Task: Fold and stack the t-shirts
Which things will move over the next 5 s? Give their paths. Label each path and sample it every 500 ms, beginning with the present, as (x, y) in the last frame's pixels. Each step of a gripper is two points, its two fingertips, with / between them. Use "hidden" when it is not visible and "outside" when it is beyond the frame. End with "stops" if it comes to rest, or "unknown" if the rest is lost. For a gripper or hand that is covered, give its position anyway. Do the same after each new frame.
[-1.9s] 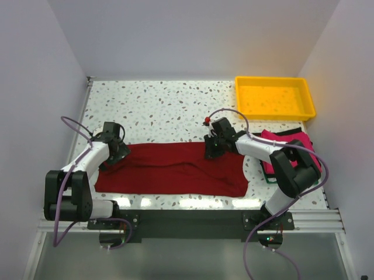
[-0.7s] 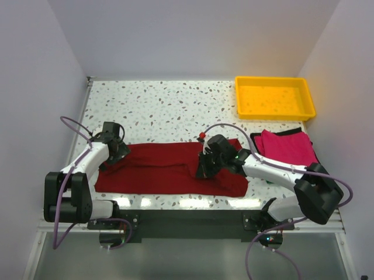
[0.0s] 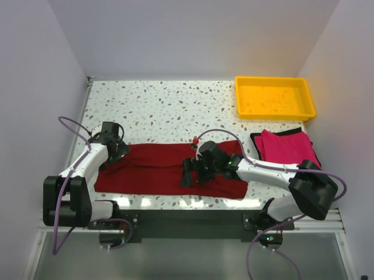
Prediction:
dark red t-shirt: (173, 169) (173, 169) (172, 167) (170, 152) (179, 153) (185, 154) (185, 154) (185, 154) (187, 149) (193, 130) (193, 130)
robot's left gripper: (106, 167)/(123, 155) (106, 152)/(123, 139) (121, 161)/(137, 150) (128, 166)/(144, 156) (165, 178)/(183, 172) (161, 195)/(181, 191) (157, 170)/(177, 164) (140, 168)/(159, 161) (141, 171)/(160, 165) (151, 170)/(170, 169) (168, 173)/(184, 176)
robot's right gripper: (180, 185)/(195, 181) (198, 166)/(216, 163) (210, 154)/(228, 155) (192, 118)/(208, 113) (185, 109)/(199, 102) (179, 104)/(192, 98) (184, 98)/(200, 93) (183, 141)/(201, 137) (186, 133)/(203, 131) (189, 114)/(205, 112) (201, 129)/(218, 127)

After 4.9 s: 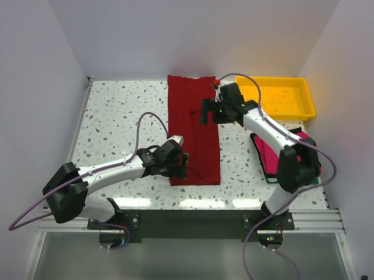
robot's left gripper: (168, 172)/(185, 175) (168, 177)/(180, 179) (168, 179)/(175, 181) (168, 182)/(168, 182) (164, 184)/(164, 184) (166, 184)/(166, 184) (166, 184)/(166, 184) (166, 184)/(166, 184) (165, 186)/(165, 186) (165, 190)/(165, 190) (169, 159)/(169, 159)
robot's right gripper: (200, 123)/(217, 122) (199, 167)/(216, 166) (200, 169)/(217, 169) (200, 168)/(216, 168) (200, 168)/(216, 168) (202, 174)/(219, 171) (209, 179)/(226, 180) (210, 179)/(219, 181) (219, 187)/(219, 187) (218, 185)/(218, 185) (213, 159)/(213, 159)

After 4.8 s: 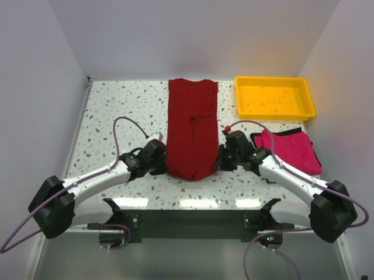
dark red t-shirt: (193, 129) (193, 120) (193, 117) (193, 116) (193, 116) (193, 116) (193, 116) (193, 116) (193, 116) (193, 116) (191, 121)
robot's left gripper: (168, 169)/(168, 169) (171, 137)/(171, 137) (170, 122)/(170, 122) (170, 121)/(170, 121) (162, 121)/(178, 118) (151, 127)/(169, 123) (139, 143)/(158, 138) (139, 145)/(158, 140) (152, 148)/(168, 144) (162, 144)/(168, 143) (167, 144)/(168, 143)
robot's right gripper: (214, 168)/(214, 168) (212, 139)/(212, 139) (211, 125)/(211, 125) (212, 122)/(212, 122) (207, 118)/(215, 120) (198, 122)/(214, 123) (184, 122)/(200, 118) (183, 111)/(200, 108) (205, 111)/(224, 112) (212, 143)/(225, 146) (211, 147)/(219, 149)

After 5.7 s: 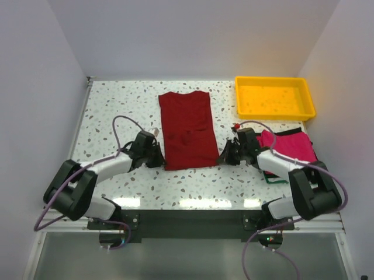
dark red t-shirt: (188, 131) (190, 142) (190, 136) (190, 132) (190, 130) (189, 129) (189, 128) (189, 126) (189, 124) stops
robot's left gripper: (166, 163)/(166, 163) (167, 174)/(167, 174) (166, 149)/(166, 149) (165, 130)/(165, 130) (163, 119)/(163, 119) (162, 115)/(162, 115) (162, 114)/(162, 114) (163, 112)/(163, 112) (165, 108)/(165, 108) (156, 105)/(170, 98) (168, 105)/(182, 100)
robot's right gripper: (217, 161)/(217, 161) (222, 169)/(222, 169) (218, 142)/(218, 142) (217, 125)/(217, 125) (213, 114)/(213, 114) (208, 110)/(208, 110) (207, 108)/(207, 108) (209, 108)/(209, 108) (211, 106)/(211, 106) (206, 97)/(219, 101) (194, 105)/(206, 109)

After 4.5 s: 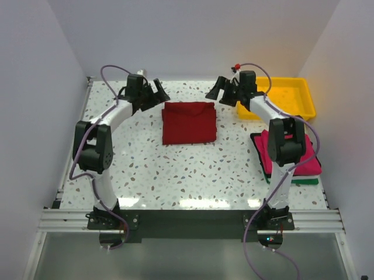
dark red t-shirt: (189, 123) (189, 123) (189, 123) (189, 142) (190, 159) (191, 163) (191, 163) (193, 162) (201, 161) (228, 158) (256, 151)
robot's left gripper: (154, 105)/(169, 98) (170, 106)/(184, 102) (170, 109)/(184, 104) (168, 128)/(181, 124) (161, 150)/(175, 146) (140, 139)/(157, 133) (130, 157)/(147, 149) (129, 158)/(147, 150) stops
robot's right gripper: (206, 97)/(219, 101) (194, 105)/(205, 109) (194, 105)/(206, 109) (196, 122)/(208, 126) (199, 144)/(213, 146) (212, 142)/(229, 143) (212, 163)/(228, 164) (212, 162)/(215, 162) (223, 159)/(225, 159) (247, 147)/(248, 146) (262, 132)/(264, 132)

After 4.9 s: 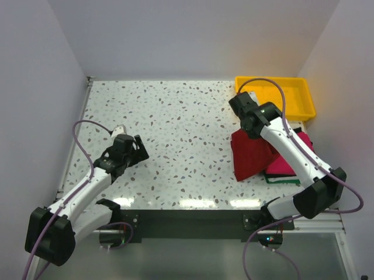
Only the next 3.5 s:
dark red t-shirt: (255, 153) (263, 138) (276, 138) (280, 141) (284, 144) (288, 146) stops
robot's left gripper: (128, 160)/(146, 152) (128, 160)/(146, 153) (128, 160)/(146, 153) (128, 160)/(146, 152) (127, 160)/(145, 152) (127, 159)/(145, 152) (126, 154)/(144, 146) (110, 135)/(128, 124)
robot's right gripper: (262, 134)/(264, 133) (272, 121)/(274, 121) (292, 125)/(294, 125) (307, 131)/(309, 130) (319, 133)/(321, 132) (310, 137)/(333, 130) (296, 106)/(320, 115) (251, 129)/(264, 136)

